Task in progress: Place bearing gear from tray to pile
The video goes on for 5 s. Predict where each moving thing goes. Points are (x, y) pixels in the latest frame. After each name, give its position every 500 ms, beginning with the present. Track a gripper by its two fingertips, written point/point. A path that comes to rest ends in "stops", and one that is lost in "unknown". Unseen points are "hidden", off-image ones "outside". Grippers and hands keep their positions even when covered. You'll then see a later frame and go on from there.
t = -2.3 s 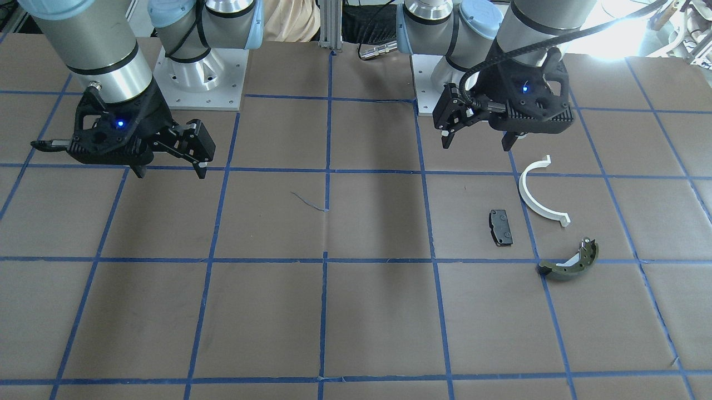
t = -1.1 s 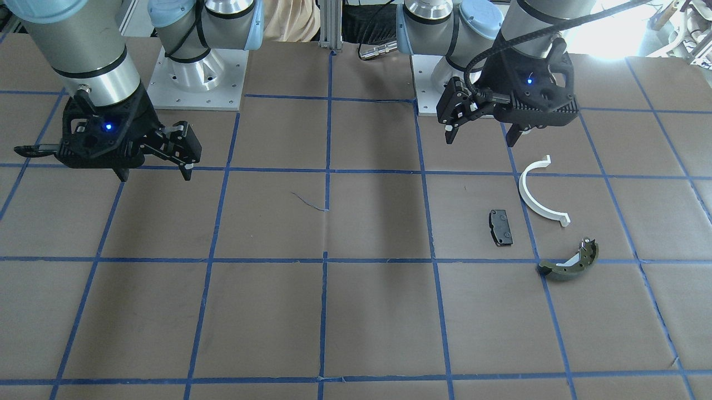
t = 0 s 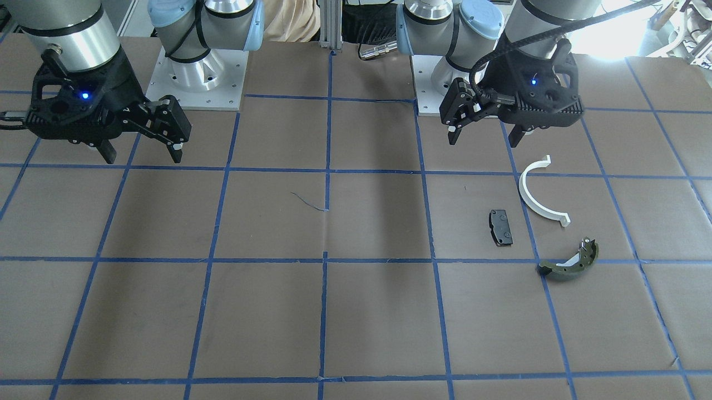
robot's right gripper: (176, 157)/(115, 157) (174, 149)/(113, 147) (147, 149)/(85, 146) (60, 148)/outside outside outside outside outside outside outside outside

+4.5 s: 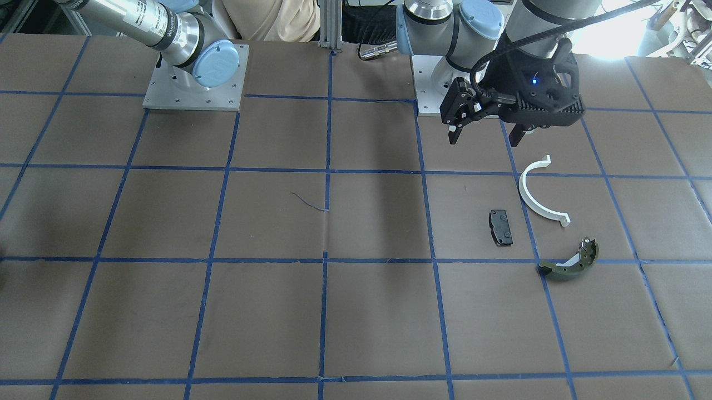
robot's left gripper: (508, 143)/(453, 141) (508, 143)/(453, 141) (508, 143)/(453, 141) (508, 143)/(453, 141) (508, 143)/(453, 141) (508, 143)/(453, 141) (508, 143)/(453, 141) (508, 143)/(453, 141) (508, 143)/(453, 140) (495, 156)/(442, 154) (450, 203)/(405, 202)
robot's right gripper: outside outside outside outside outside (176, 249)/(164, 249) (304, 258)/(293, 256) (351, 235)/(341, 233) (339, 234)/(306, 231) (254, 245)/(208, 245) (148, 219)/(95, 225)

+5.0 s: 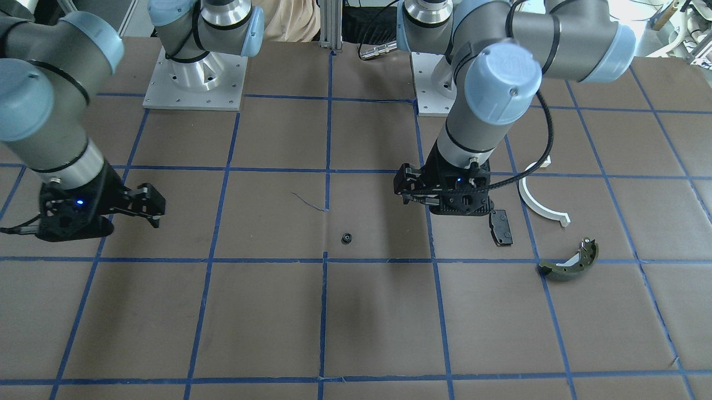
robot's left gripper: (454, 199)/(408, 198) (412, 229)/(371, 229) (380, 244)/(341, 244) (370, 243)/(331, 241) (367, 238)/(330, 237) (362, 238)/(326, 237) (351, 240)/(336, 239) (353, 242)/(343, 242) (415, 238)/(404, 238) (508, 237)/(497, 236) (527, 232)/(517, 231)
robot's right gripper: (160, 223)/(107, 228) (35, 179)/outside outside outside outside outside outside outside outside outside (55, 233)/(41, 234)

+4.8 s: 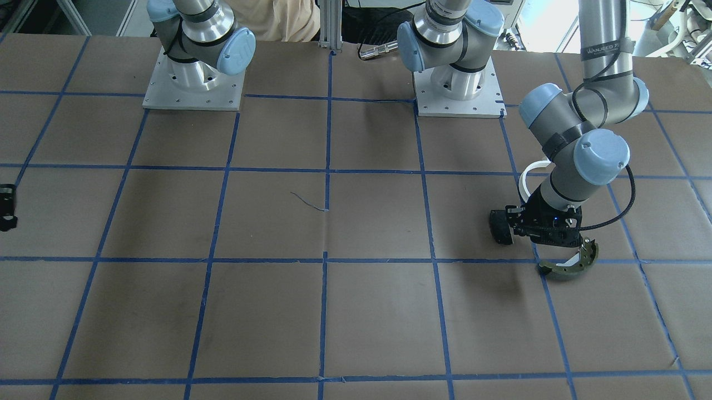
robot's left gripper: (525, 233)/(515, 232) (524, 227)/(515, 226) (521, 220)/(512, 220) (537, 222)/(506, 220) (541, 239)/(502, 234) (497, 242)/(457, 239) (422, 243)/(382, 243) (361, 239)/(323, 239) (351, 236)/(315, 236) (337, 238)/(327, 238) (363, 241)/(353, 240)
robot's right gripper: (6, 219)/outside (149, 238)/(136, 238) (284, 230)/(273, 228) (331, 234)/(321, 232) (338, 228)/(323, 225) (313, 237)/(274, 230) (207, 217)/(157, 217) (198, 149)/(140, 152) (199, 134)/(141, 137) stops

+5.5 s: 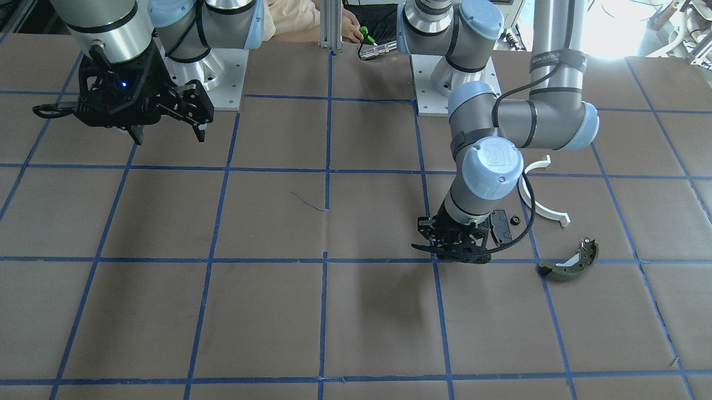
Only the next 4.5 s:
robot's left gripper: (448, 244)/(437, 243) (519, 245)/(509, 244) (536, 246)/(526, 245) (534, 247)/(524, 245) (551, 247)/(516, 241) (550, 223)/(508, 214) (554, 144)/(507, 137) (520, 114)/(467, 112) (488, 128)/(434, 124) (497, 137)/(441, 133)

